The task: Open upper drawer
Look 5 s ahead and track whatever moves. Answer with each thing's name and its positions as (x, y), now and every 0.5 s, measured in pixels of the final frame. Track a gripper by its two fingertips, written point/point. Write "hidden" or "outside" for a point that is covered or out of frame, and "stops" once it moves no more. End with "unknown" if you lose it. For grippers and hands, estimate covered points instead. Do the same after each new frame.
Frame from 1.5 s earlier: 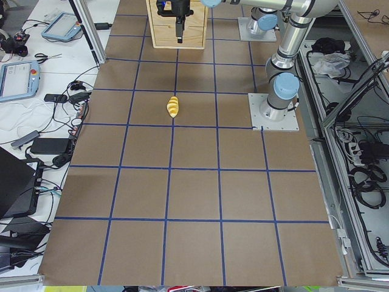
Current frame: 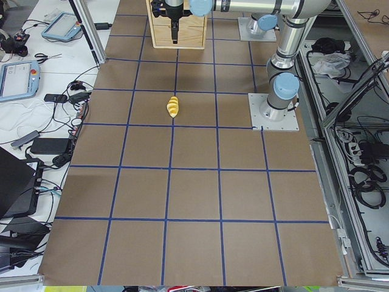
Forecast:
wooden drawer with black handle: hidden hidden hidden hidden hidden hidden hidden (176, 2) (176, 8) (176, 15) (176, 21)
gripper: (175, 44)/(175, 41) (174, 36)/(174, 33) (173, 31)/(173, 28) (175, 30)/(175, 28) (176, 30)/(176, 27) (177, 30)/(177, 28) (177, 33)/(177, 31) (176, 36)/(176, 34) (174, 40)/(174, 38) (173, 44)/(173, 42) (172, 49)/(172, 46)

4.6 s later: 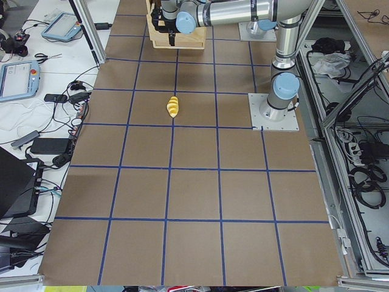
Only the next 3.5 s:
wooden drawer with black handle: (176, 17) (176, 23) (176, 26) stops
gripper: (172, 46)/(172, 43) (172, 50)/(172, 48) (173, 53)/(173, 50) (174, 54)/(174, 52) (175, 48)/(175, 46) (177, 43)/(177, 40) (178, 38)/(178, 35) (176, 38)/(176, 35)

